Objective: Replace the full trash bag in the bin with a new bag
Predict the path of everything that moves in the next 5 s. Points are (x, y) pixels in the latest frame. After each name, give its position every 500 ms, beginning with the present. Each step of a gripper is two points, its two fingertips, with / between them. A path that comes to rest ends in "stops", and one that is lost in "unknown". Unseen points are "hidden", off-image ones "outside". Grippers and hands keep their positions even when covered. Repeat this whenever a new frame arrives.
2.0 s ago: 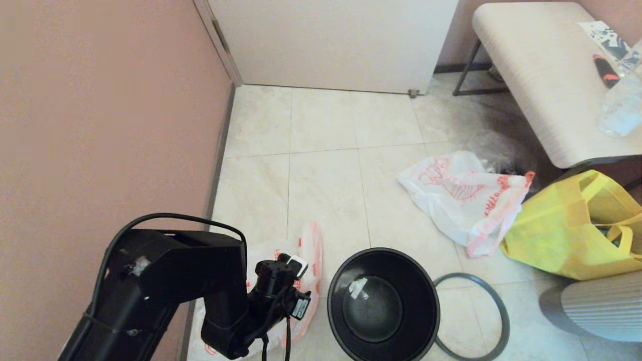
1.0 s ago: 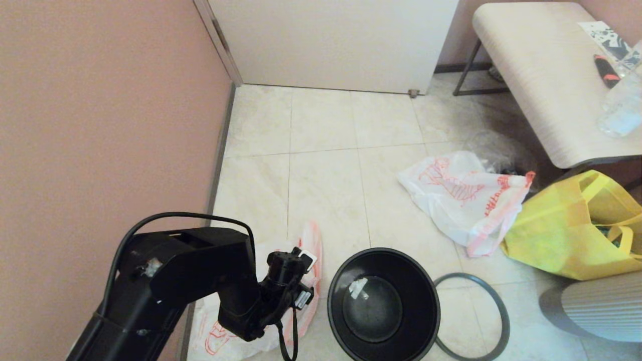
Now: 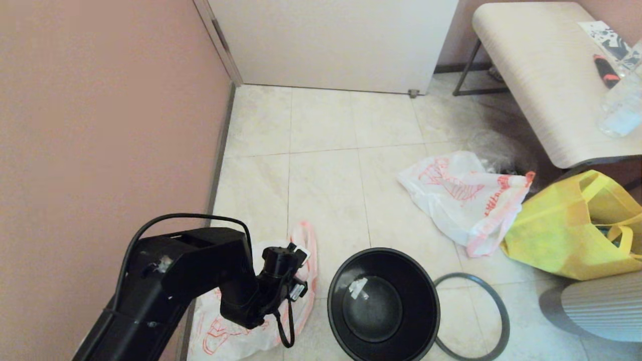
white plastic bag with red print: (262, 300) (262, 300) (261, 300) (261, 298) (263, 295) (267, 286) (266, 286) (357, 277) (421, 261) (452, 261) (479, 263)
robot's left gripper: (278, 263)/(305, 283) (287, 262)/(315, 281) (280, 262)/(302, 275) (287, 267)/(288, 267) (277, 259)/(278, 259) (268, 246)/(269, 246) (270, 260)/(271, 260) (362, 229)/(363, 229) (438, 217)/(440, 217) (473, 214)/(474, 213) (514, 192)/(516, 191)

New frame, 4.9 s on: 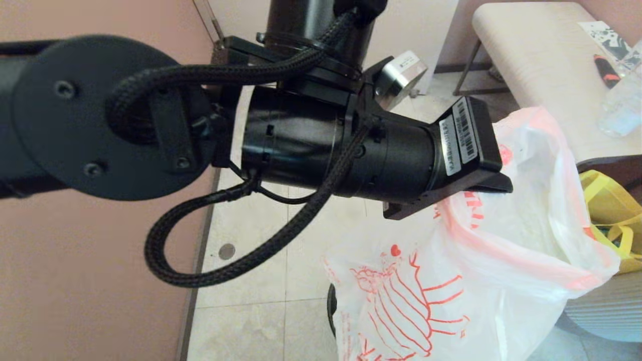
white plastic bag with red print: (480, 261) (472, 277) (459, 277) (445, 277) (433, 277) (429, 278) (425, 279) stops
robot's left gripper: (509, 188)/(511, 188) (538, 213)/(540, 212) (562, 219)/(564, 218) (492, 221)/(493, 220) (450, 215)/(451, 215) (433, 224)/(434, 224) (421, 226)/(421, 226) (419, 226)/(420, 226) (414, 227)/(415, 226) (409, 227)/(410, 226) (409, 224)/(410, 224)
robot's right gripper: outside outside outside outside outside outside outside outside (515, 231)/(520, 233) (477, 233)/(507, 261) (478, 257)/(527, 292)

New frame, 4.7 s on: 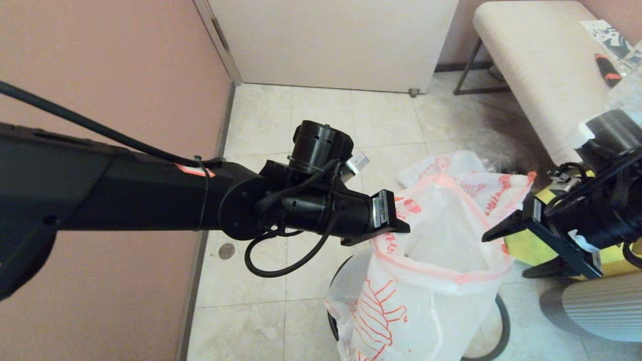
white plastic bag with red print: (423, 279) (420, 277) (417, 275) (415, 275) (411, 272) (405, 259) (401, 250) (400, 250) (397, 254) stops
robot's left gripper: (408, 229)/(409, 229) (408, 224)/(409, 224) (401, 225)/(402, 225) (395, 227)/(400, 225) (372, 227)/(405, 217) (316, 258)/(367, 245) (289, 323)/(343, 316) (295, 306)/(346, 282) (307, 276)/(347, 248) (315, 258)/(330, 246) (312, 252)/(315, 249)
robot's right gripper: (485, 238)/(524, 270) (469, 260)/(518, 294) (460, 264)/(492, 285) (467, 273)/(468, 274) (463, 271)/(464, 272) (451, 234)/(452, 234) (429, 197)/(430, 198) (418, 199)/(419, 200) (420, 198)/(421, 198) (420, 205)/(421, 205) (421, 207)/(422, 207)

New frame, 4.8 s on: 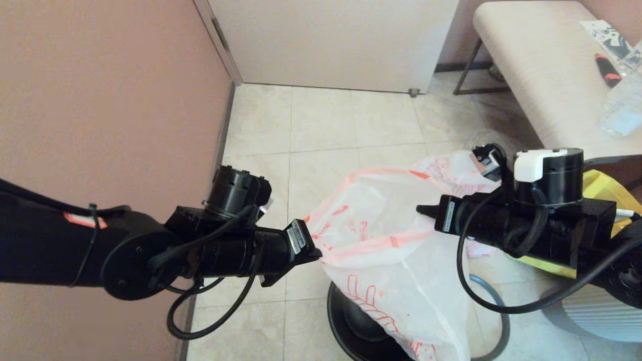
white plastic bag with red print: (395, 257) (395, 258) (396, 258) (398, 257) (397, 259) (386, 256) (380, 259) (386, 267) (376, 275) (367, 272) (355, 267)
robot's left gripper: (319, 254)/(319, 253) (303, 258)/(321, 242) (310, 263)/(338, 239) (314, 275)/(347, 250) (323, 272)/(341, 259) (320, 245)/(320, 244) (303, 257)/(304, 257) (310, 264)/(310, 263) (312, 272)/(313, 271) (323, 260)/(324, 260) (327, 263)/(327, 262)
robot's right gripper: (422, 206)/(422, 206) (418, 205)/(419, 205) (416, 203)/(417, 203) (414, 199)/(415, 199) (409, 200)/(410, 200) (379, 183)/(380, 183) (411, 223)/(412, 223) (453, 301)/(454, 300) (420, 336)/(421, 335) (382, 325)/(383, 325) (372, 287)/(373, 287)

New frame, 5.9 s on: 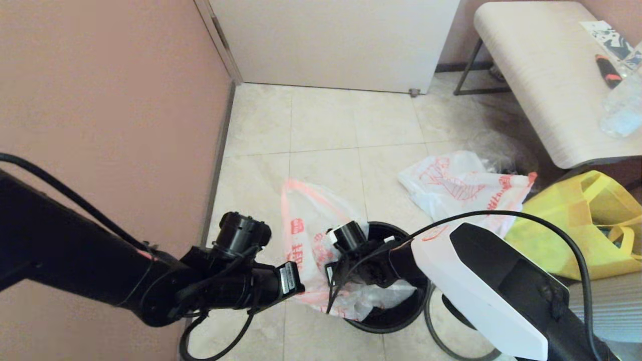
white plastic bag with red print: (333, 257) (298, 257) (317, 256) (336, 247) (341, 254) (343, 266) (344, 278) (334, 270) (324, 261) (315, 254) (316, 255)
black round trash bin: (379, 278) (354, 271) (353, 271) (353, 271) (352, 270) (351, 269) (350, 269) (337, 262) (325, 255) (313, 249) (312, 250)
robot's left gripper: (302, 288)/(302, 288) (282, 303)/(282, 302) (287, 293)/(287, 292) (291, 286)/(292, 286) (299, 306)/(300, 306) (295, 325)/(296, 325) (292, 329)/(293, 329) (288, 322)/(289, 322) (283, 305)/(283, 304) (271, 309)/(294, 305) (265, 319)/(303, 312)
robot's right gripper: (340, 267)/(340, 267) (313, 266)/(313, 266) (361, 254)/(362, 254) (404, 246)/(405, 246) (422, 272)/(422, 272) (425, 302)/(426, 302) (409, 291)/(409, 290) (389, 265)/(389, 265) (371, 245)/(372, 245) (366, 256)/(386, 253) (362, 258)/(394, 254)

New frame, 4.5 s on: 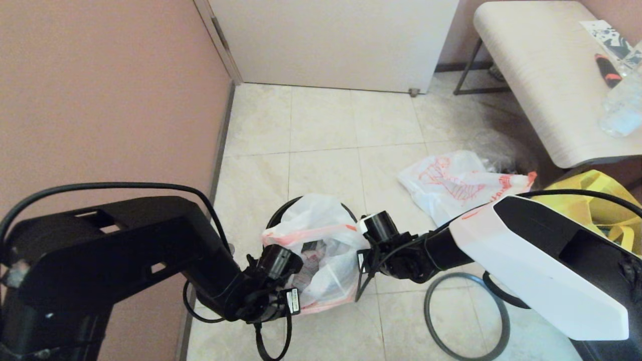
white plastic bag with red print: (315, 254) (316, 255) (315, 255) (314, 254) (314, 254) (311, 252) (309, 249) (305, 245) (299, 241) stops
black round trash bin: (313, 249) (312, 249) (310, 249) (307, 248) (308, 248) (307, 246) (306, 246) (306, 244) (304, 241) stops
robot's left gripper: (271, 308)/(293, 304) (264, 319)/(301, 312) (272, 325)/(316, 310) (277, 309)/(316, 285) (273, 300)/(309, 272) (268, 299)/(303, 272) (270, 292)/(299, 270) (275, 270)/(280, 267) (266, 263)/(269, 260) stops
robot's right gripper: (366, 255)/(385, 252) (363, 258)/(394, 254) (360, 259)/(396, 254) (358, 256)/(395, 253) (358, 257)/(396, 254) (357, 256)/(395, 253) (356, 257)/(394, 254) (350, 264)/(388, 259) (339, 265)/(378, 260) (334, 276)/(373, 269) (333, 281)/(369, 272)

